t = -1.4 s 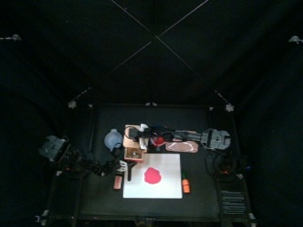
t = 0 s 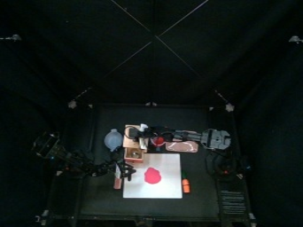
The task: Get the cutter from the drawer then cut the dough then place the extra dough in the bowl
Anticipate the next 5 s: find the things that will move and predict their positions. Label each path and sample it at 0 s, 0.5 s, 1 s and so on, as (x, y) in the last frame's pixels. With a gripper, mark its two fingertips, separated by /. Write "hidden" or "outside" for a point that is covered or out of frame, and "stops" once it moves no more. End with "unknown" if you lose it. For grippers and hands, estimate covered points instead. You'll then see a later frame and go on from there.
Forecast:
left gripper: (133, 167)/(136, 171) (129, 159)/(132, 167) (125, 148)/(126, 157) (118, 141)/(122, 149) (118, 141)/(122, 149) (118, 142)/(122, 150) (118, 142)/(122, 150) (118, 142)/(122, 150) (117, 144)/(120, 152) stops
right gripper: (134, 141)/(134, 139) (133, 141)/(133, 138) (132, 153)/(133, 147) (133, 154)/(133, 147) (132, 155)/(133, 149) (132, 156)/(133, 149) (133, 157)/(133, 150) stops

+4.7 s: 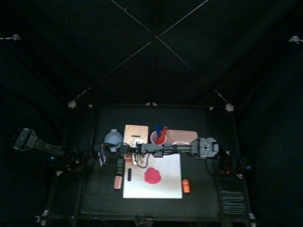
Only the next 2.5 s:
metal dough cutter: (135, 154) (135, 154) (135, 154) (137, 155) (146, 158) hidden
right gripper: (134, 156)/(135, 152) (134, 155)/(135, 152) (134, 154)/(135, 152) (136, 155)/(137, 153) (145, 158)/(145, 155) (154, 164)/(154, 162)

